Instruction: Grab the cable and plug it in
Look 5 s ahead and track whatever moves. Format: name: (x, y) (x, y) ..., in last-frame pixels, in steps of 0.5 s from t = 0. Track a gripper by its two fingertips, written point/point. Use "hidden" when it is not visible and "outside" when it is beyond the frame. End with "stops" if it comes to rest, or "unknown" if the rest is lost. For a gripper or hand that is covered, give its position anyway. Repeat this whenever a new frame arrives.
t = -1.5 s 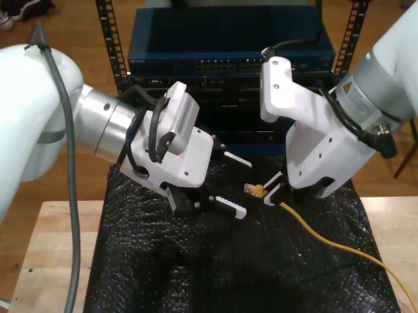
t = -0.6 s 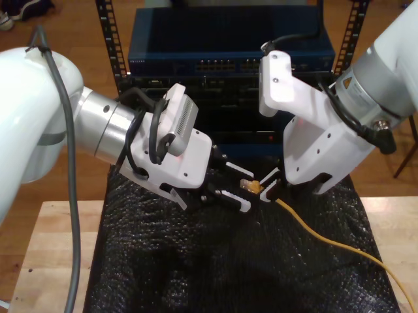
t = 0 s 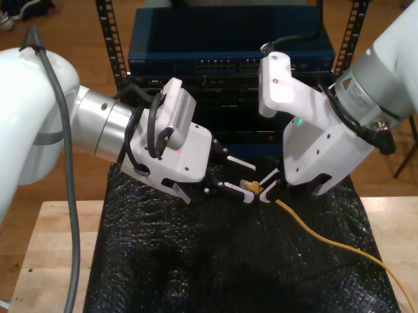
yellow ethernet cable: (330, 242) (330, 242) (330, 242) (331, 243) (330, 241) (327, 241) (324, 237) (322, 224) (321, 212) (320, 206) (317, 200)
robot's left gripper: (246, 175)/(245, 195) (247, 177)/(245, 195) (247, 180)/(246, 194) (246, 185)/(245, 191) (244, 183)/(244, 188) (240, 181)/(240, 185) (239, 178)/(238, 181) (234, 162)/(233, 164) (231, 152)/(229, 153) (221, 132)/(217, 133) (211, 125)/(207, 126)
robot's right gripper: (270, 196)/(269, 190) (269, 195)/(269, 189) (269, 195)/(269, 190) (269, 197)/(269, 191) (282, 195)/(276, 147) (292, 175)/(284, 122) (299, 168)/(285, 109) (289, 180)/(270, 113) (263, 157)/(250, 87) (251, 164)/(238, 92) (244, 150)/(236, 85)

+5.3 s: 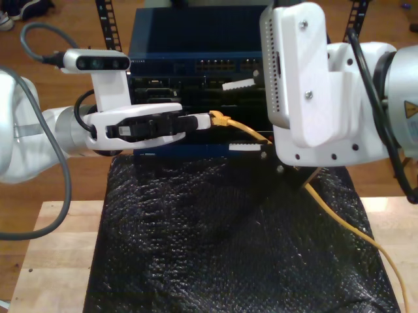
yellow ethernet cable: (316, 197) (317, 196) (318, 194) (319, 193) (324, 188) (324, 188) (332, 186) (351, 182) (370, 177) (377, 171) (374, 210)
robot's left gripper: (210, 126)/(205, 127) (210, 127)/(205, 128) (210, 128)/(205, 128) (208, 129)/(202, 129) (208, 129)/(203, 129) (208, 129)/(202, 129) (210, 131)/(185, 131) (205, 111)/(172, 112) (140, 96)/(119, 106) (91, 149)/(83, 175) outside
robot's right gripper: (241, 143)/(235, 91) (235, 134)/(231, 97) (227, 135)/(224, 107) (227, 134)/(223, 108) (226, 131)/(224, 109) (225, 130)/(223, 111) (224, 125)/(223, 115) (211, 129)/(211, 120) (298, 125)/(299, 118) (340, 165)/(341, 159) (342, 205)/(343, 200)

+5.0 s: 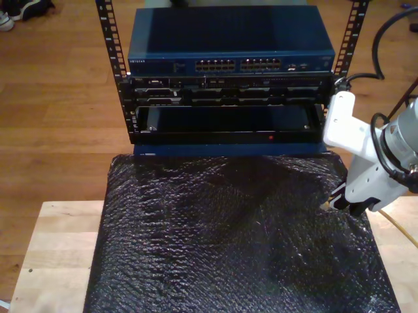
yellow ethernet cable: (374, 210) (377, 218) (377, 220) (378, 228) (380, 218) (383, 211) (383, 201) (382, 196) hidden hidden hidden
robot's right gripper: (342, 205)/(343, 200) (345, 215)/(346, 210) (345, 218)/(346, 213) (347, 226)/(348, 221) (350, 214)/(351, 209) (354, 201)/(356, 196) (353, 182)/(354, 176) (342, 157)/(343, 151) (324, 149)/(324, 144) (312, 138)/(312, 133) (313, 122)/(312, 117)

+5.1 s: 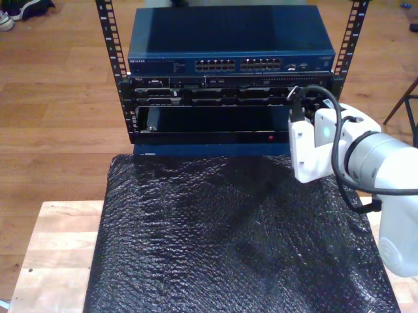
yellow ethernet cable: hidden (374, 196) (370, 187) (366, 184) (367, 184) (363, 181) (357, 179) (354, 179) (353, 178) stops
robot's right gripper: (312, 122)/(312, 117) (302, 99)/(302, 94) (299, 88)/(300, 84) (297, 87)/(298, 83) (303, 88)/(303, 84) (300, 79)/(301, 76) (290, 76)/(291, 73) (287, 76)/(288, 72) (286, 75)/(287, 71) (284, 74)/(284, 71) (283, 73)/(284, 69)

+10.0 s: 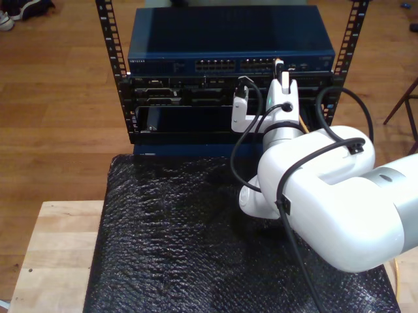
robot's right gripper: (281, 71)/(282, 67) (281, 71)/(281, 67) (281, 71)/(281, 66) (284, 78)/(286, 61) (287, 111)/(290, 83) (333, 135)/(331, 96) outside outside outside outside outside

